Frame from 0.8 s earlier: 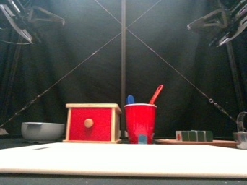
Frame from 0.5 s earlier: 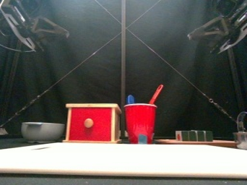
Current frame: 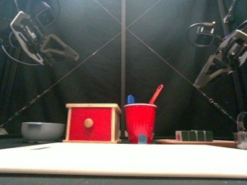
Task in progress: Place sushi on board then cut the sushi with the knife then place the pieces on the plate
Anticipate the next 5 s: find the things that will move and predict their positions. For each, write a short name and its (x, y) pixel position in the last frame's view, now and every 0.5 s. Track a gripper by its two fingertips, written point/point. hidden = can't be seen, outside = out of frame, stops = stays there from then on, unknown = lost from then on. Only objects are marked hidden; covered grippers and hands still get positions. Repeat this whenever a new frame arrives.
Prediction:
green toy sushi roll: (194, 136) (194, 136) (194, 136) (194, 136) (194, 136) (196, 136) (199, 125) (187, 110) (177, 103) (172, 106) (176, 113)
robot's left gripper: (70, 56)/(70, 56) (79, 68)/(79, 68) (80, 71)/(80, 71) (80, 71)/(80, 71) (80, 72)/(80, 72) (80, 72)/(80, 72) (80, 73)/(80, 72) (79, 73)/(79, 73) (77, 76)/(77, 76) stops
robot's right gripper: (194, 85)/(194, 85) (194, 96)/(193, 99) (191, 105)/(188, 106) (191, 127)/(186, 124) (191, 136)/(186, 133) (192, 138)/(189, 136) (195, 116)/(192, 119) (184, 93)/(186, 106) (170, 93)/(176, 108) (165, 88)/(173, 105) (169, 102)/(179, 119)

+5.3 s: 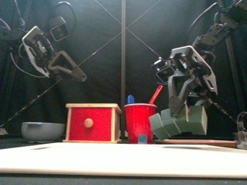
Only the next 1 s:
green toy sushi roll: (179, 121) (179, 118) (167, 116)
robot's right gripper: (171, 109)/(182, 122) (165, 104)/(181, 116) (147, 99)/(169, 112)

